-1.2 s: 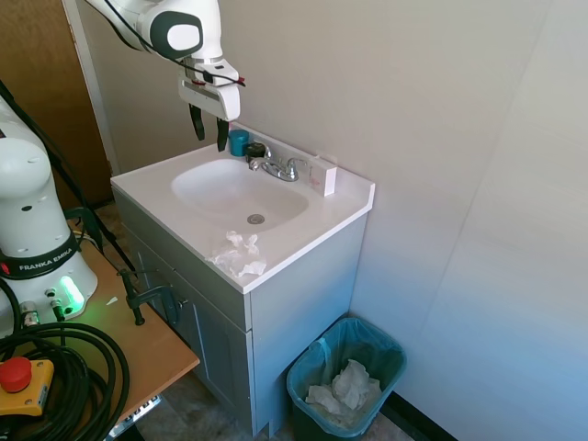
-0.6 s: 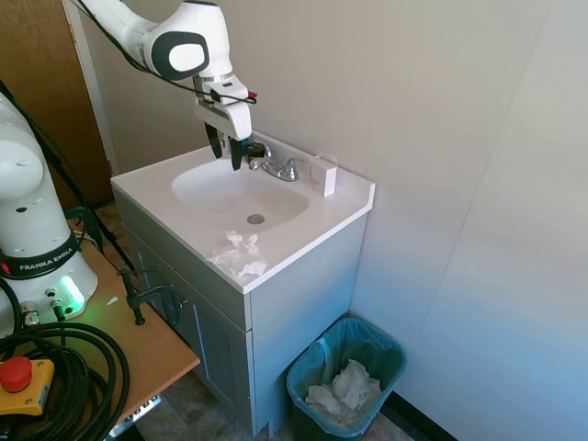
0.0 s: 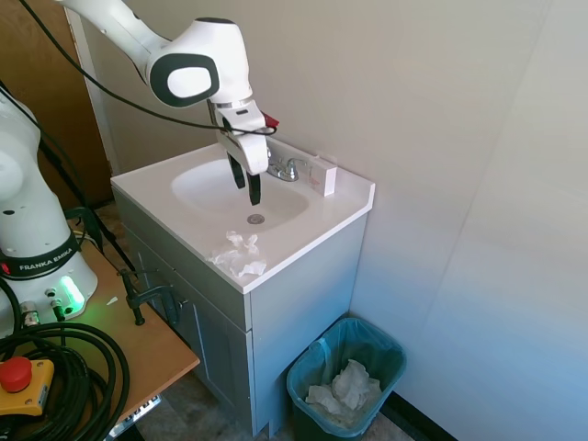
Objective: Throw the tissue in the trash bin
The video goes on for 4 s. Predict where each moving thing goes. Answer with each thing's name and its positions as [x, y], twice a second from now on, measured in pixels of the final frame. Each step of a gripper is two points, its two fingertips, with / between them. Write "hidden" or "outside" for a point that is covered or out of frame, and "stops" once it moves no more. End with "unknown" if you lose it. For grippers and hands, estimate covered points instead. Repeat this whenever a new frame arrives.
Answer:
crumpled white tissue: [238, 255] [238, 257] [236, 260] [236, 257] [236, 253] [241, 241] [267, 237] [317, 256] [354, 270]
robot gripper: [242, 188]/[254, 205] [238, 224]/[251, 245] [234, 241]/[247, 264] [236, 244]/[245, 262] [238, 248]/[243, 258] [244, 240]/[246, 244] [270, 234]/[272, 237] [321, 253]/[322, 256] [358, 266]/[359, 270]

